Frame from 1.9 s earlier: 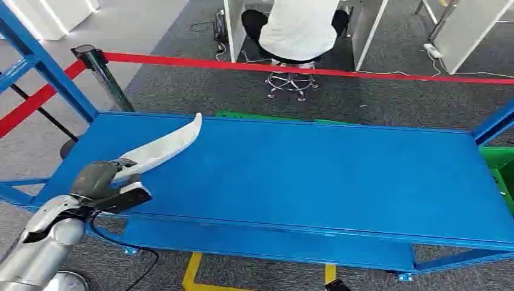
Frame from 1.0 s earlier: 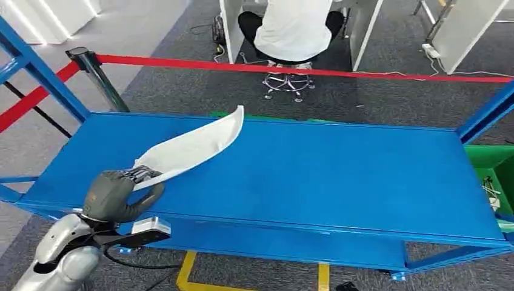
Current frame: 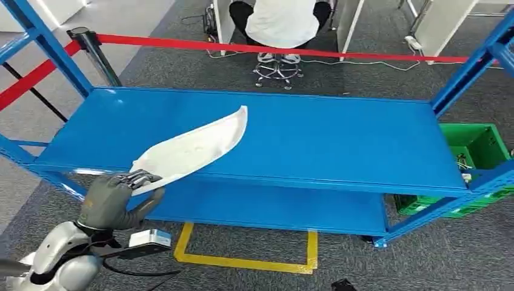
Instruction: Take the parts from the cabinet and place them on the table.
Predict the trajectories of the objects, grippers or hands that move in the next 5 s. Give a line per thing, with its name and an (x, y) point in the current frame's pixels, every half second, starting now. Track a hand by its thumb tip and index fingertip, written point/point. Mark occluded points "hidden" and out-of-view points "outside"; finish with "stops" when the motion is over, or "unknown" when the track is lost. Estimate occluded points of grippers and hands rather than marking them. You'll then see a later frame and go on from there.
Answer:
white curved plastic part: (193, 150) (193, 153) (193, 154) (195, 153) (201, 150) (201, 152) (201, 157) (204, 154) (197, 153) (191, 157) (224, 152)
left robot hand: (162, 189)/(161, 178) (162, 196)/(159, 185) (162, 201)/(158, 190) (167, 199)/(161, 188) (172, 194)/(167, 183) (174, 195)/(167, 183) (176, 199)/(166, 185) (178, 197)/(169, 183) (172, 194)/(163, 181) (166, 199)/(156, 185) (196, 192)/(187, 178)

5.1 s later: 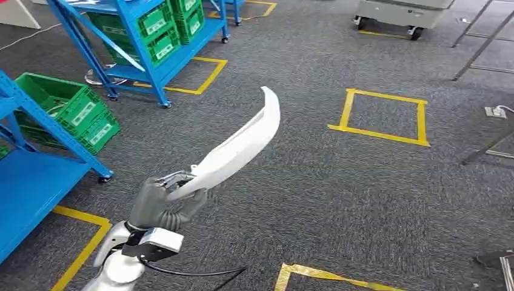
white curved plastic part: (233, 150) (241, 148) (243, 149) (224, 153) (199, 158) (191, 158) (183, 158) (181, 157) (183, 157) (180, 156) (179, 154)
left robot hand: (204, 191)/(195, 176) (211, 190)/(202, 175) (213, 190)/(204, 174) (196, 195)/(186, 179) (174, 200)/(163, 186) (166, 200)/(155, 186) (158, 201)/(146, 186) (155, 200)/(144, 186) stops

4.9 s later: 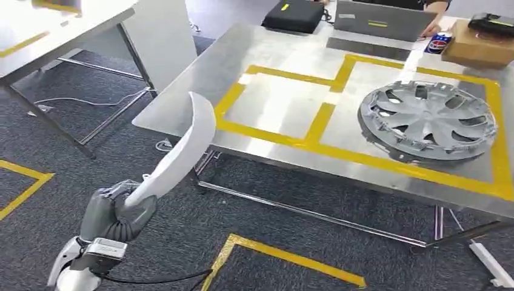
white curved plastic part: (179, 154) (178, 151) (183, 151) (188, 150) (190, 141) (187, 134) (197, 139) (206, 151) (209, 165) stops
left robot hand: (153, 198)/(141, 184) (153, 195)/(141, 182) (160, 192)/(148, 178) (166, 189)/(155, 174) (170, 175)/(161, 163) (172, 167)/(167, 155) (180, 170)/(179, 158) (188, 177)/(191, 162) (195, 188)/(190, 146) (201, 187)/(177, 143) (171, 184)/(148, 138)

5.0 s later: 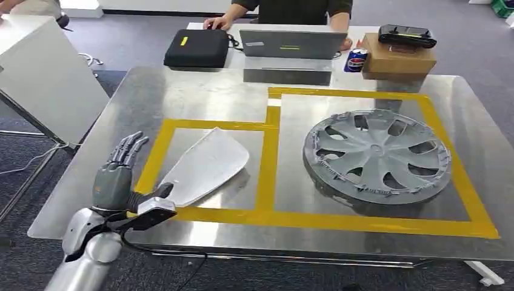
white curved plastic part: (206, 167) (210, 170) (186, 169) (202, 150) (200, 133) (210, 114) (218, 101) (230, 83) (231, 69) (271, 58) (306, 49)
left robot hand: (171, 184)/(148, 138) (124, 186)/(102, 137) (103, 193)/(80, 145) outside outside outside outside outside outside outside outside

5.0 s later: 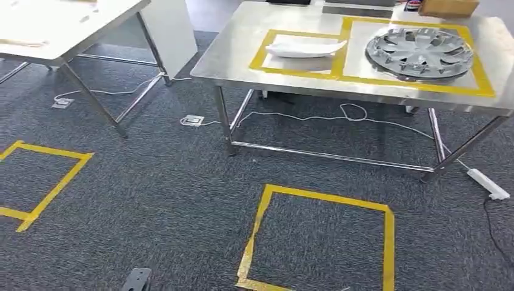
white curved plastic part: (306, 49) (359, 53) (427, 66) (478, 77) (509, 84) hidden hidden hidden hidden hidden hidden
right robot hand: outside outside outside outside outside outside outside (353, 263)/(355, 252) (345, 260)/(346, 248) (337, 257)/(338, 245) (338, 259)/(340, 247)

